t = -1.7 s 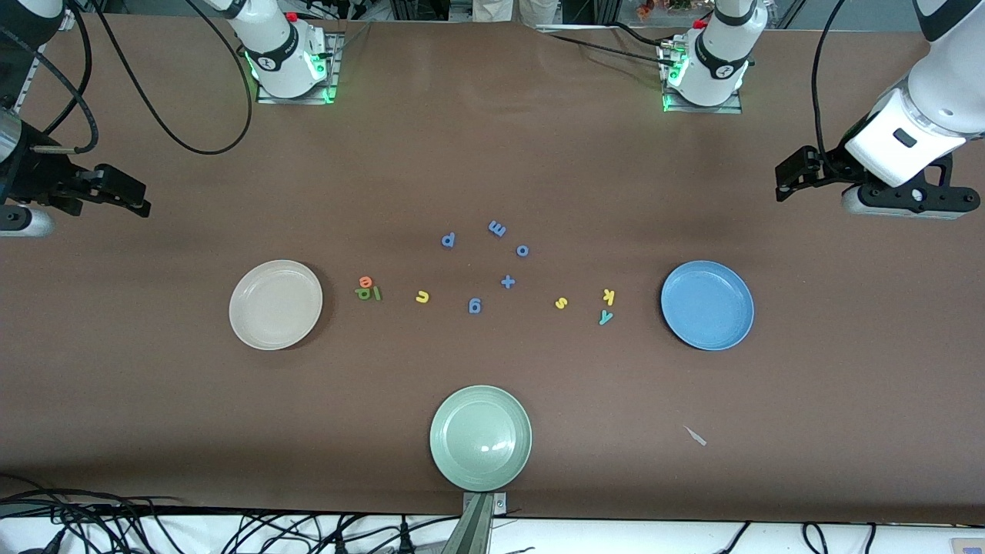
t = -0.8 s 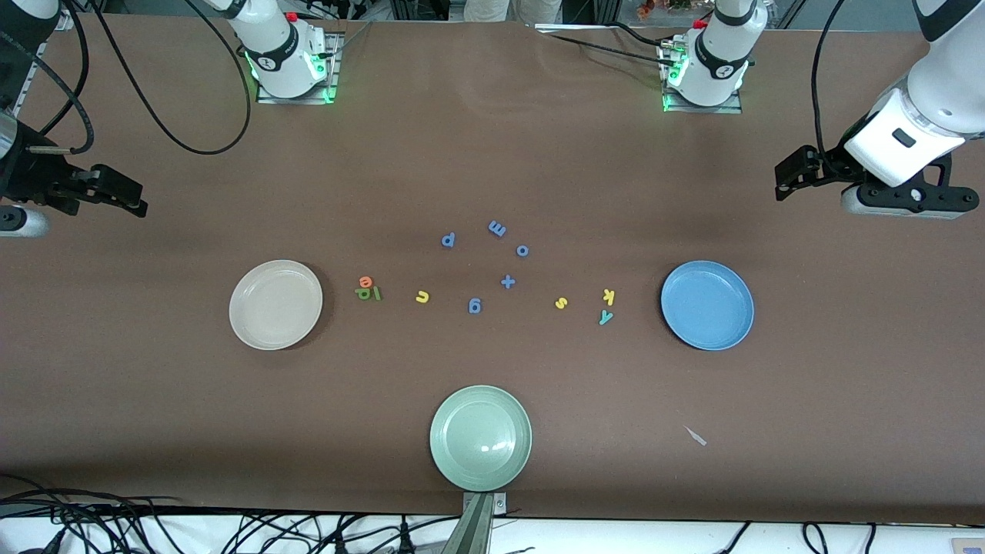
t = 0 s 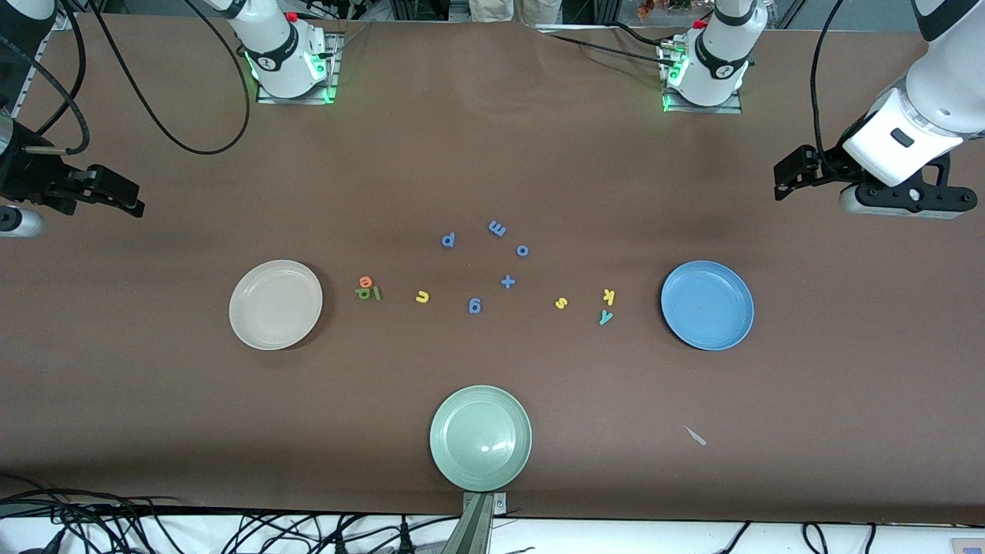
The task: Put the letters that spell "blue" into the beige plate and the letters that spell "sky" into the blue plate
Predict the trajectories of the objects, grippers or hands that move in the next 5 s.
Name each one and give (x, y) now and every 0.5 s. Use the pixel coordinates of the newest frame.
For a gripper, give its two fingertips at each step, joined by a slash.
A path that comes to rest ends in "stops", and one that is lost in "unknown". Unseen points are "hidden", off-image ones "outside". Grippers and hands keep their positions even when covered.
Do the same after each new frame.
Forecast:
robot's left gripper: (779, 194)/(840, 198) (779, 194)/(840, 198) (778, 194)/(839, 198) (774, 193)/(835, 198) (722, 208)/(778, 216) (647, 255)/(696, 269) (566, 280)/(606, 299) (546, 287)/(578, 310) (555, 297)/(571, 310) (562, 303)/(569, 309) (648, 315)/(656, 323)
robot's right gripper: (77, 209)/(139, 211) (77, 209)/(139, 211) (77, 209)/(139, 211) (79, 210)/(141, 212) (79, 214)/(140, 216) (81, 215)/(141, 217) (86, 216)/(145, 218) (86, 216)/(146, 218) (84, 220)/(144, 223) (107, 238)/(158, 242) (158, 250)/(207, 251)

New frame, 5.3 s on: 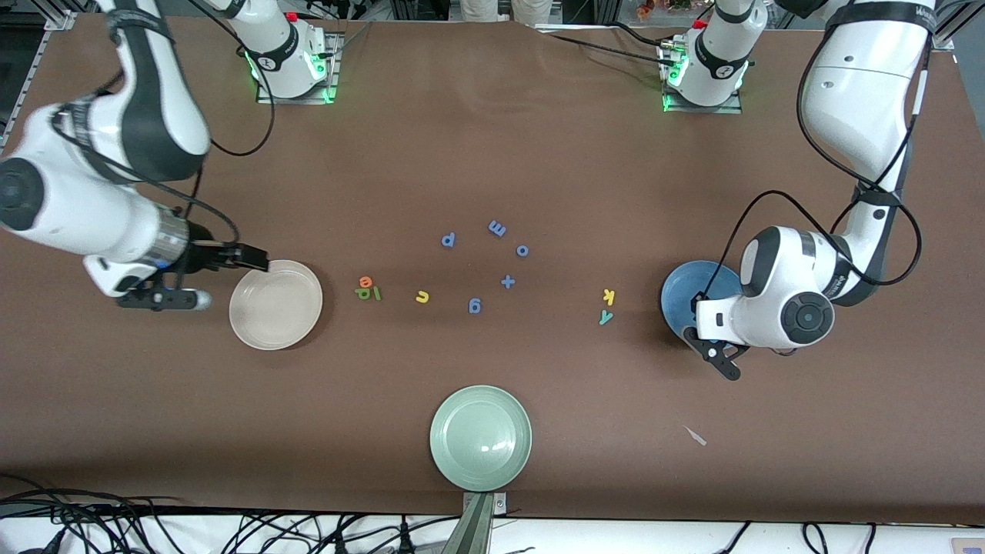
teal letter y: (605, 317) (605, 317) hidden hidden hidden hidden hidden hidden (700, 325) stops
robot's left gripper: (697, 317)/(706, 326) (657, 303)/(687, 332) (581, 288)/(615, 313) (587, 299)/(618, 323) (595, 305)/(612, 319) (601, 310)/(610, 317) (643, 305)/(652, 311) (678, 301)/(703, 316) (597, 275)/(634, 295) (588, 283)/(624, 298) (599, 292)/(616, 299)
robot's right gripper: (219, 266)/(265, 267) (292, 271)/(333, 275) (316, 284)/(355, 289) (328, 291)/(364, 298) (329, 288)/(365, 296) (339, 284)/(375, 292) (337, 286)/(373, 293) (333, 288)/(368, 295) (337, 291)/(371, 297) (345, 294)/(366, 298) (352, 296)/(359, 298)

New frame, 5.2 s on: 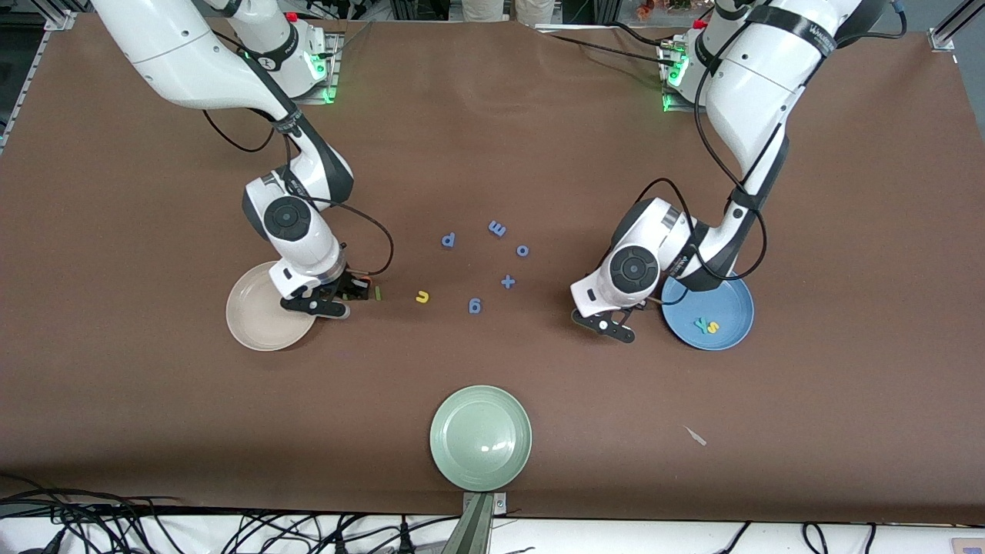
orange letter e: hidden (365, 282) (365, 282) (365, 282) (365, 282) (365, 282) (365, 282) (364, 282) (347, 288) (331, 295) (314, 303)
robot's left gripper: (605, 294)/(614, 298) (657, 301)/(667, 305) (682, 300)/(709, 315) (613, 282)/(653, 297) (616, 291)/(658, 302) (680, 300)/(733, 306) (801, 217)/(867, 219) (802, 201)/(862, 203) (829, 193)/(890, 193) stops
robot's right gripper: (344, 297)/(351, 298) (296, 306)/(304, 306) (287, 303)/(302, 304) (325, 289)/(345, 294) (352, 277)/(376, 285) (353, 271)/(377, 277) (354, 272)/(379, 277) (351, 278)/(374, 281) (356, 280)/(369, 282) (346, 287)/(357, 288) (289, 300)/(302, 300)

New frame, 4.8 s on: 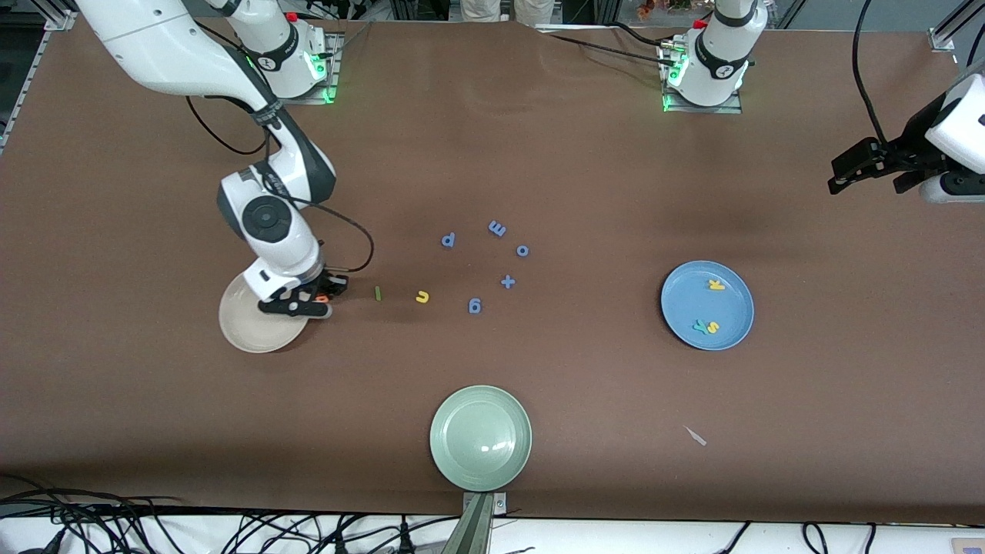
orange letter e: (322, 299) (304, 309) hidden (294, 314) (294, 314) (294, 314) (294, 314) (294, 314) hidden (294, 314) (294, 314)
green letter l: (377, 292) (377, 292) (377, 292) hidden hidden hidden hidden hidden hidden (260, 306) (260, 306)
robot's left gripper: (833, 188)/(893, 188) (826, 188)/(886, 188) (809, 186)/(871, 189) stops
robot's right gripper: (315, 295)/(328, 296) (275, 302)/(289, 302) (289, 296)/(319, 298) (352, 295)/(380, 301) (365, 292)/(391, 298) (373, 291)/(382, 293) (310, 299)/(314, 299) (259, 298)/(277, 298) (316, 299)/(342, 303) (382, 310)/(407, 317) (408, 297)/(431, 306)

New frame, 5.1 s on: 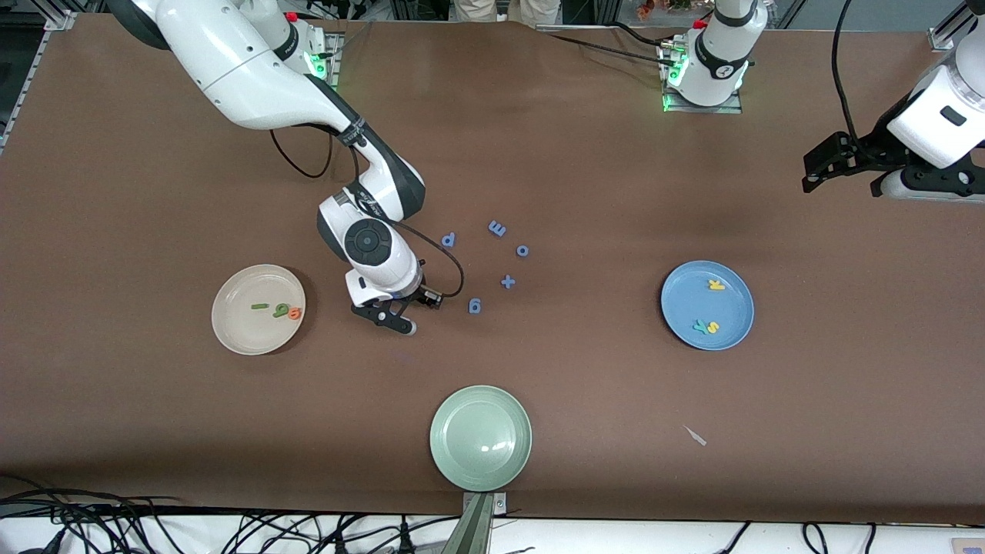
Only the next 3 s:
robot's right gripper: (409, 295)/(431, 304) (414, 296)/(425, 301) (372, 304)/(384, 307) (267, 302)/(279, 302) (232, 274)/(270, 276) (186, 236)/(238, 243) (130, 186)/(190, 192)

